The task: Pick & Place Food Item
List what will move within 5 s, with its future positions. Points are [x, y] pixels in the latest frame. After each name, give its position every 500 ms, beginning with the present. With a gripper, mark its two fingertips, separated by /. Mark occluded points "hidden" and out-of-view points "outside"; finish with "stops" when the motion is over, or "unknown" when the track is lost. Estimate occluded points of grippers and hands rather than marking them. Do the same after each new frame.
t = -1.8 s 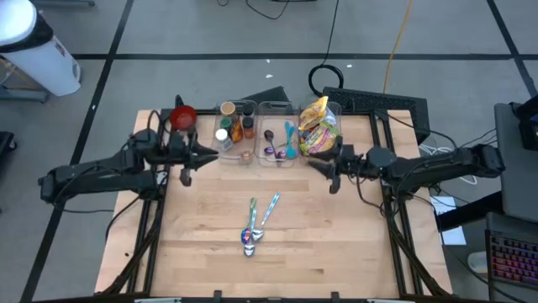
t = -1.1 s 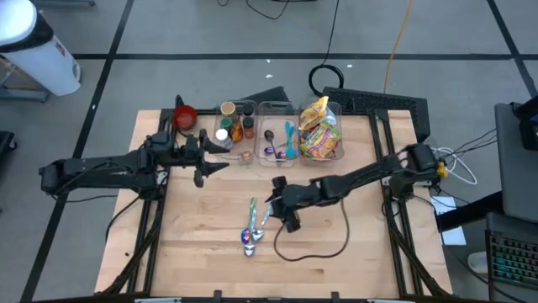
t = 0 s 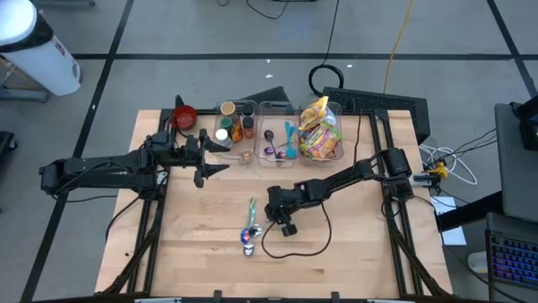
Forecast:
silver spoon: [268, 218] [273, 217] [265, 205] [273, 162] [277, 134] [279, 130] [279, 132] [278, 134] [276, 137] stops
robot's left gripper: [231, 150]/[229, 166] [231, 150]/[229, 166] [231, 150]/[229, 166] [231, 150]/[229, 166] [231, 150]/[229, 166] [231, 150]/[229, 166] [231, 150]/[230, 166] [231, 150]/[230, 166] [231, 150]/[230, 166] [231, 150]/[230, 166] [240, 178]/[235, 194]
robot's right gripper: [274, 216]/[272, 212] [274, 215]/[274, 214] [266, 211]/[266, 210] [271, 164]/[271, 163] [277, 130]/[278, 129] [277, 131]/[278, 130] [279, 135]/[279, 134] [279, 135]/[280, 134] [277, 136]/[281, 133] [272, 146]/[276, 139] [273, 162]/[276, 153]

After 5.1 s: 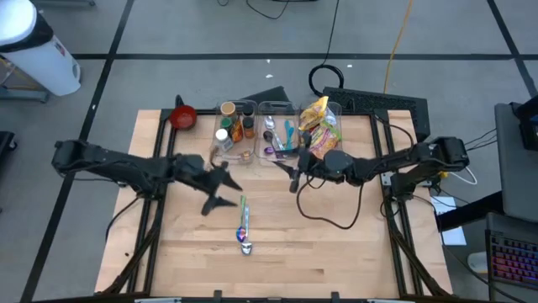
iridescent rainbow spoon: [242, 222] [242, 222] [242, 222] [244, 220] [245, 218] [246, 219] [247, 217] [249, 205] [246, 179] [248, 168] [249, 166]
robot's left gripper: [242, 188]/[237, 203] [247, 203]/[242, 218] [247, 214]/[239, 227] [243, 219]/[238, 226] [243, 219]/[243, 220] [247, 219]/[247, 220] [249, 218]/[249, 218] [252, 208]/[252, 209] [252, 184]/[252, 184] [257, 165]/[257, 165] [258, 168]/[258, 168]
robot's right gripper: [273, 160]/[276, 152] [273, 159]/[276, 151] [273, 159]/[276, 151] [273, 159]/[276, 151] [273, 159]/[276, 151] [273, 159]/[276, 151] [273, 159]/[276, 151] [274, 158]/[277, 151] [279, 149]/[283, 142] [265, 165]/[268, 153] [254, 168]/[257, 155]

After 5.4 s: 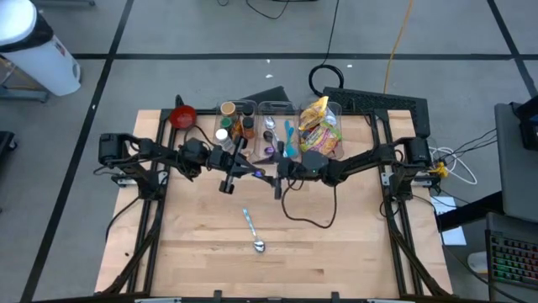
iridescent rainbow spoon: [249, 168] [251, 167] [260, 167] [274, 153] [283, 136] [279, 134] stops
robot's left gripper: [258, 171]/[258, 171] [258, 172]/[258, 172] [262, 163]/[259, 173] [256, 148]/[257, 162] [248, 141]/[252, 153] [249, 143]/[252, 155] [249, 143]/[252, 155] [254, 182]/[250, 196] [248, 222]/[241, 233] [251, 218]/[244, 228] [247, 216]/[243, 222]
robot's right gripper: [252, 173]/[253, 163] [253, 171]/[253, 170] [254, 170]/[254, 170] [269, 152]/[269, 152] [283, 145]/[283, 145] [282, 146]/[283, 145] [277, 147]/[280, 143] [271, 157]/[273, 150] stops

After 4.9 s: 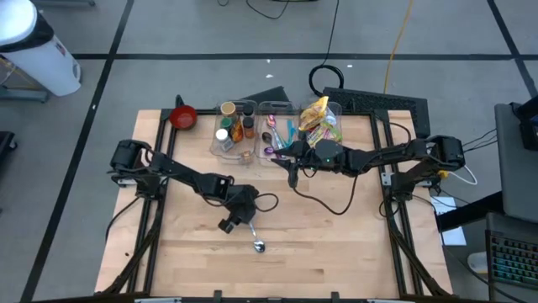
silver spoon: [254, 232] [255, 222] [256, 212] [253, 167] [261, 147] [271, 148] [271, 148] [272, 149] [273, 147] stops
robot's left gripper: [248, 215]/[243, 222] [246, 218]/[245, 219] [251, 212]/[250, 214] [252, 165]/[252, 166] [258, 146]/[259, 147] [269, 147]/[269, 148] [268, 146]/[269, 147] [270, 151]/[271, 154] [272, 157]/[277, 174] [254, 157]/[257, 176] [232, 136]/[238, 154]
robot's right gripper: [271, 159]/[273, 152] [271, 159]/[273, 152] [277, 159]/[279, 152] [280, 155]/[283, 148] [274, 154]/[276, 147] [272, 153]/[276, 141] [275, 146]/[276, 143] [275, 145]/[275, 145] [275, 146]/[276, 146] [278, 136]/[278, 136] [279, 133]/[280, 133]

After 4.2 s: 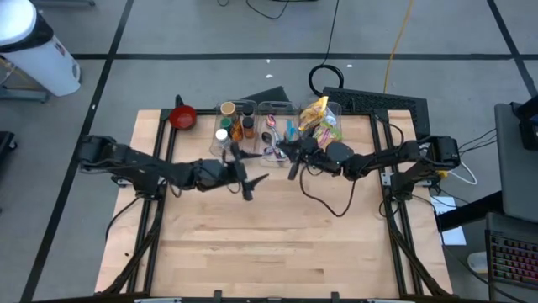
robot's left gripper: [266, 157]/[271, 175] [242, 145]/[246, 165] [231, 134]/[237, 151] [231, 135]/[237, 152] [229, 139]/[235, 156] [207, 151]/[209, 170] [202, 155]/[203, 174] [209, 157]/[211, 175] stops
robot's right gripper: [277, 142]/[277, 142] [280, 125]/[280, 125] [279, 138]/[279, 138] [277, 144]/[279, 142] [277, 133]/[281, 127] [320, 137]/[323, 130] [343, 145]/[346, 138] [343, 151]/[346, 143] [341, 153]/[343, 146] [337, 160]/[339, 153] [337, 160]/[339, 153]

